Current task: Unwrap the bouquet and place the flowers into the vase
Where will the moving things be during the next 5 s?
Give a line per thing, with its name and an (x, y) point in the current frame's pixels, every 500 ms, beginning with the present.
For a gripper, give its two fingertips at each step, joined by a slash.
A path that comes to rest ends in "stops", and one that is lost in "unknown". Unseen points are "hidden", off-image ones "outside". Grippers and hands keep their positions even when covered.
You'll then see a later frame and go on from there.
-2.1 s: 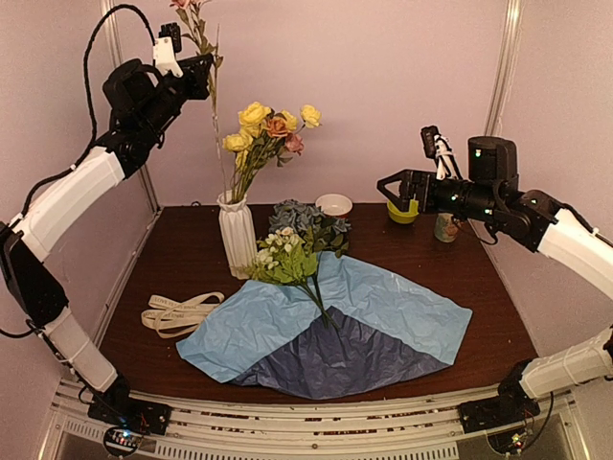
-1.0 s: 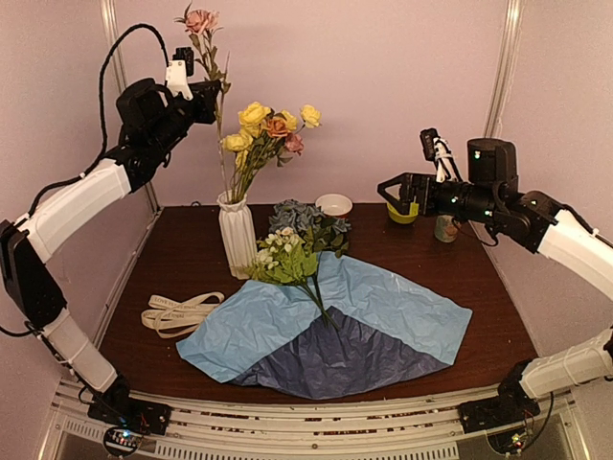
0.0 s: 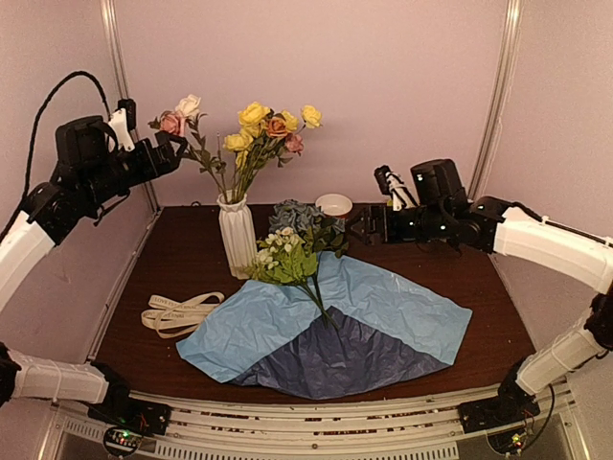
pink and cream rose stem: (193, 142) (188, 149) (187, 150) (187, 150) (187, 150) (183, 151) (183, 151) hidden (182, 151) stops
green and white flower bunch: (288, 269) (288, 269) (288, 269) (288, 269) (285, 268) (344, 121) (368, 68) (383, 76) (386, 90) (382, 103) (363, 93)
left gripper: (163, 133)/(187, 142) (130, 195)/(161, 211) (120, 222)/(153, 241) (120, 228)/(154, 248) (115, 232)/(151, 253) (132, 222)/(166, 243) (164, 178)/(206, 198) (265, 151)/(294, 154) (351, 130)/(374, 125) (361, 114)/(375, 114) (349, 89)/(357, 92)
right gripper: (345, 227)/(351, 219) (312, 270)/(323, 257) (299, 281)/(314, 269) (300, 286)/(316, 277) (299, 283)/(306, 280) (349, 145)/(353, 142) (370, 98)/(373, 95) (384, 112)/(387, 110) (386, 135)/(389, 132) (374, 151)/(378, 148) (366, 167)/(370, 164)

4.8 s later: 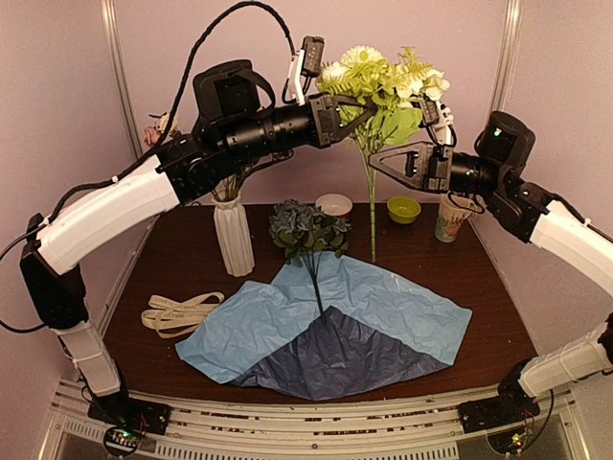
green and white flower bunch: (379, 110) (343, 72) (261, 32) (210, 42) (222, 88) (225, 109) (229, 139) (223, 140) (216, 136) (220, 155) (222, 165)
left gripper: (367, 104)/(375, 108) (328, 71)/(335, 72) (250, 30)/(255, 30) (200, 42)/(205, 44) (207, 96)/(211, 98) (209, 117)/(214, 119) (219, 149)/(225, 151) (219, 154)/(226, 156) (205, 125)/(217, 129) (203, 122)/(217, 136) (206, 120)/(222, 138)
right gripper: (368, 160)/(372, 157) (363, 175)/(367, 171) (362, 182)/(366, 178) (361, 178)/(365, 174) (361, 172)/(366, 169) (368, 169)/(372, 166) (368, 173)/(372, 170) (366, 179)/(370, 176) (367, 177)/(371, 174) (373, 177)/(377, 174) (374, 181)/(381, 177)

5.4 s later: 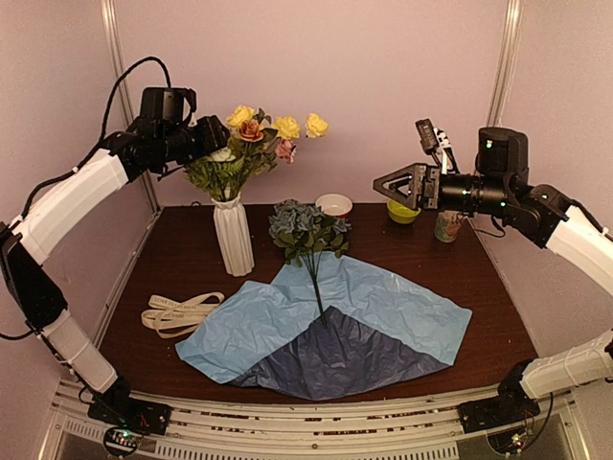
blue flower bunch: (309, 241) (309, 241) (309, 241) (309, 241) (308, 241) (287, 225) (350, 127) (377, 86) (382, 85) (381, 93) (380, 102)
left gripper: (215, 118)/(230, 134) (212, 104)/(227, 121) (157, 76)/(178, 93) (115, 154)/(144, 174) (106, 170)/(138, 190) (125, 165)/(155, 188) (139, 132)/(176, 152) (229, 106)/(271, 128) (335, 98)/(372, 122) (371, 94)/(396, 107) (378, 99)/(389, 107)
right gripper: (373, 186)/(381, 180) (374, 188)/(386, 183) (335, 221)/(341, 207) (310, 272)/(324, 263) (310, 289)/(318, 286) (305, 268)/(311, 266) (353, 186)/(357, 182) (380, 166)/(384, 163) (395, 183)/(400, 180) (402, 200)/(406, 197) (406, 217)/(416, 208)

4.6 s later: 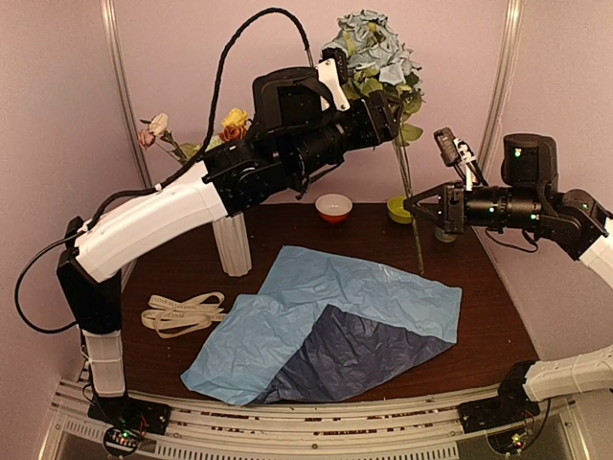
green and white flower bunch: (228, 166) (228, 166) (228, 166) (228, 166) (228, 166) (228, 166) (228, 166) (228, 166) (228, 166) (227, 175) (236, 178)
blue flower bunch: (381, 96) (378, 102) (351, 78) (244, 8) (186, 40) (127, 72) (138, 82) (156, 88) (161, 94) (182, 127) (200, 137)
yellow and orange roses: (267, 149) (267, 149) (267, 149) (267, 149) (267, 149) (267, 149) (267, 149) (267, 149) (267, 149) (232, 175) (235, 175)
left gripper: (381, 93)/(402, 103) (376, 99)/(384, 105) (351, 77)/(358, 81) (240, 5)/(247, 5) (190, 52)/(197, 51) (140, 99)/(146, 98) (152, 109)/(157, 108) (168, 112)/(174, 111) (172, 118)/(178, 117) (186, 164)/(192, 164) (203, 175)/(209, 177)
right gripper: (403, 205)/(408, 202) (407, 219)/(419, 207) (407, 213)/(428, 196) (407, 202)/(430, 188) (392, 198)/(413, 187) (376, 194)/(396, 186) (377, 195)/(397, 186) (379, 195)/(400, 187) (378, 198)/(399, 189) (376, 203)/(398, 194) (377, 206)/(400, 197)

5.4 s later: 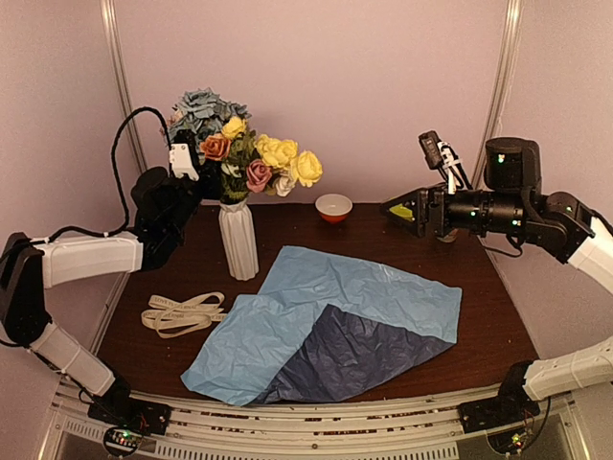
blue flower bunch: (211, 133) (206, 136) (199, 142) (194, 146) stops
left gripper: (216, 166)/(221, 168) (208, 164)/(218, 167) (190, 165)/(206, 168) (158, 151)/(179, 153) (104, 115)/(127, 111) (92, 169)/(113, 162) (104, 246)/(128, 238) (112, 264)/(140, 258) (122, 264)/(149, 260) (131, 261)/(159, 259) (139, 251)/(168, 249)
right gripper: (379, 208)/(402, 198) (381, 206)/(404, 196) (377, 204)/(401, 194) (383, 179)/(406, 169) (404, 116)/(425, 107) (436, 141)/(450, 133) (462, 219)/(479, 218) (464, 251)/(488, 255) (457, 253)/(481, 257) (452, 252)/(477, 256) (456, 248)/(481, 252)

